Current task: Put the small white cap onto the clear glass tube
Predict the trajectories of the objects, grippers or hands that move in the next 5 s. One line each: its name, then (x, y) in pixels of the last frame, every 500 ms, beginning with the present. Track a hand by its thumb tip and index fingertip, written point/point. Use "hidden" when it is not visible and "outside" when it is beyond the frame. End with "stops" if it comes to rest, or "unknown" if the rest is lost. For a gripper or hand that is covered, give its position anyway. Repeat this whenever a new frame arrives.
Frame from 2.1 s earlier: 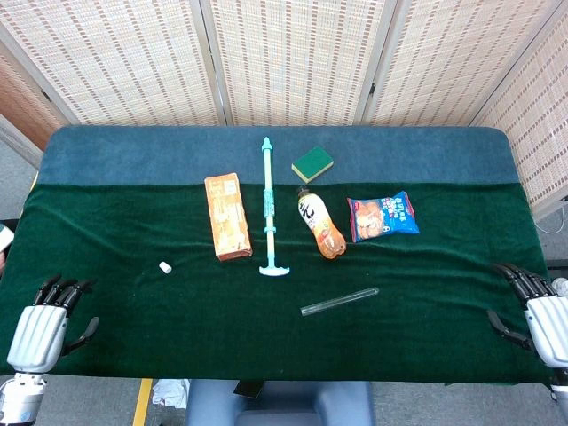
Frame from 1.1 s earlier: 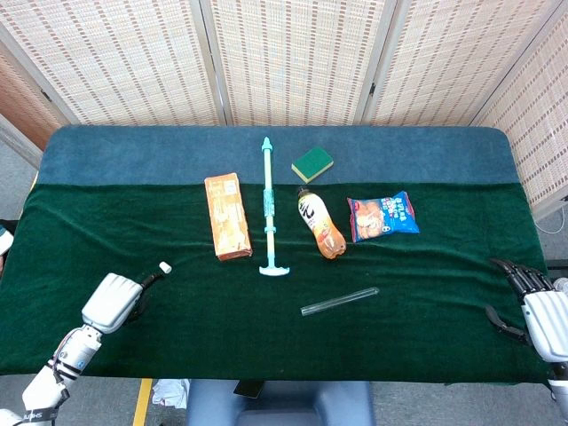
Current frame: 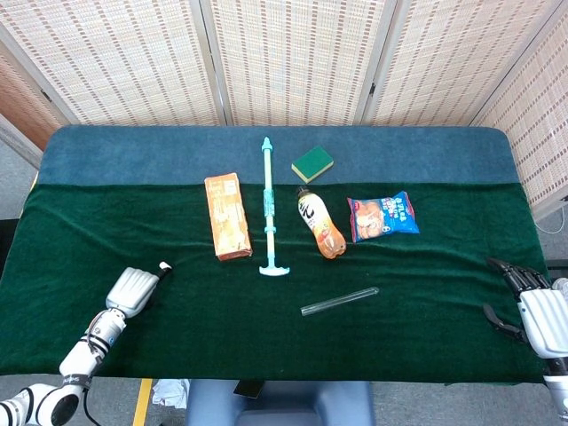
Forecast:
small white cap: (165, 267) (159, 261) (156, 259) (156, 259) (156, 259) (156, 259) (156, 259) (156, 259) (157, 258) (162, 261) (168, 271)
left robot hand: (155, 291)/(169, 268) (146, 284)/(160, 260) (145, 280)/(156, 257) (148, 273)/(152, 246) (154, 268)/(158, 248) (157, 265)/(160, 250) (157, 264)/(160, 251) (157, 263)/(160, 251) (160, 262)/(161, 252) (163, 266)/(165, 253) (168, 275)/(169, 264)
right robot hand: (485, 304)/(487, 258) (484, 304)/(486, 258) (486, 304)/(489, 257) (488, 304)/(493, 258) (487, 303)/(492, 258) (487, 303)/(491, 258) (486, 303)/(490, 258) (485, 302)/(489, 258) (480, 302)/(482, 258) (448, 305)/(444, 265) (391, 313)/(380, 291)

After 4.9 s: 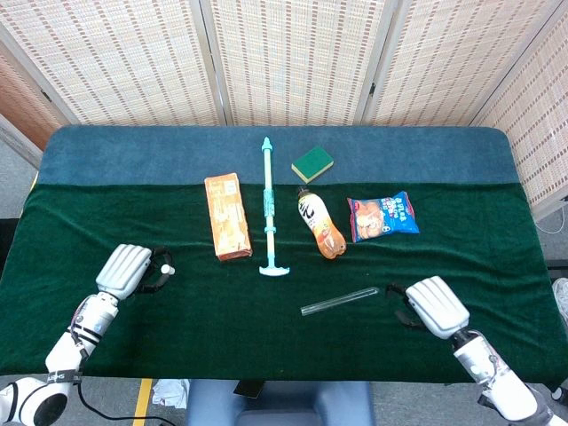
small white cap: (168, 270) (167, 275) (168, 277) (167, 277) (167, 279) (166, 280) (168, 270) (196, 266) (217, 268) (228, 273) (228, 270)
clear glass tube: (340, 301) (340, 301) (340, 301) (340, 301) (340, 300) (338, 299) (335, 296) (312, 286) (290, 278) (277, 273) (277, 273)
left robot hand: (168, 274)/(169, 263) (167, 280)/(169, 267) (168, 282)/(170, 269) (167, 282)/(168, 270) (167, 283)/(168, 271) (166, 284)/(168, 272) (167, 275)/(167, 263) (193, 271)/(194, 258) (213, 273)/(216, 260) (224, 278)/(226, 265) (224, 277)/(227, 263)
right robot hand: (397, 312)/(386, 291) (367, 313)/(354, 291) (351, 309)/(338, 286) (346, 306)/(334, 288) (343, 304)/(335, 289) (342, 302)/(333, 288) (336, 300)/(330, 284) (311, 290)/(308, 277) (288, 283)/(285, 270) (271, 279)/(269, 265) (269, 279)/(267, 265)

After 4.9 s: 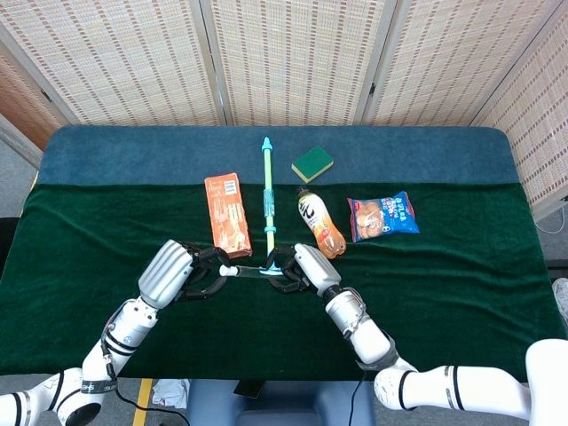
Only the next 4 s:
small white cap: (228, 271) (229, 269) (229, 269) (230, 268) (226, 268) (223, 275) (247, 288) (269, 299) (273, 298)
clear glass tube: (277, 273) (277, 274) (276, 274) (273, 274) (268, 275) (264, 275) (285, 282) (305, 291) (309, 288)
left robot hand: (224, 277)/(227, 264) (225, 276)/(228, 262) (225, 275)/(229, 262) (226, 275)/(229, 262) (225, 274)/(228, 261) (222, 277)/(229, 240) (209, 272)/(215, 219) (198, 266)/(201, 214) (183, 265)/(184, 216)
right robot hand: (270, 279)/(267, 265) (268, 279)/(266, 265) (266, 278)/(264, 265) (263, 278)/(261, 265) (260, 278)/(258, 265) (265, 280)/(263, 267) (290, 287)/(289, 274) (310, 294)/(309, 281) (319, 291)/(318, 275)

